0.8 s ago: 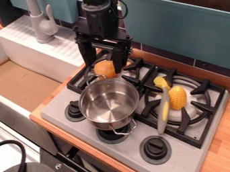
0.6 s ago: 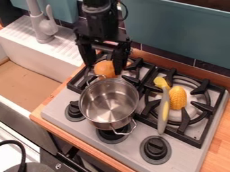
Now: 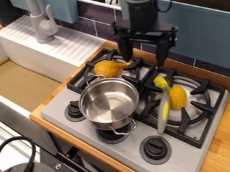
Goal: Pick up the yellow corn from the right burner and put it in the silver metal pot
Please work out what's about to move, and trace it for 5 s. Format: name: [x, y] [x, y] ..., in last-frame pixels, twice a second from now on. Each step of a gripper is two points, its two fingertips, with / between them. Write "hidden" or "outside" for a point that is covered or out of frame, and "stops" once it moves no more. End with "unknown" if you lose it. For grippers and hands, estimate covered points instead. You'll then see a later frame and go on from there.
yellow toy corn: [177, 98] [177, 98] [177, 98] [177, 98] [179, 98] [180, 98] [181, 97] [181, 97] [176, 100] [171, 92] [178, 84]
gray and yellow spoon: [164, 105] [164, 105] [164, 105] [163, 105] [163, 105] [159, 104] [155, 103] [155, 103] [154, 104] [154, 104] [158, 103]
black robot gripper: [127, 61]/[160, 66] [152, 77]/[187, 81] [162, 87]/[199, 91] [167, 96]/[204, 99] [170, 96]/[205, 99] [170, 98]/[205, 100] [170, 99]/[204, 102] [170, 98]/[195, 101] [165, 99]/[189, 102] [159, 92]/[185, 94] [164, 83]/[193, 85]

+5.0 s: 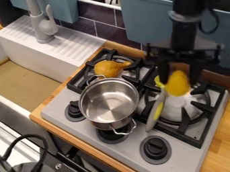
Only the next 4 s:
yellow toy corn: [178, 84] [145, 82] [119, 87] [100, 93] [103, 97] [106, 101] [110, 106] stops
black robot gripper: [164, 83]/[193, 85] [132, 81]/[160, 84] [107, 85]/[131, 90] [88, 91]/[109, 97] [90, 95]/[112, 101] [91, 97]/[115, 104] [90, 96]/[120, 105] [95, 79]/[127, 84] [99, 70]/[132, 71]

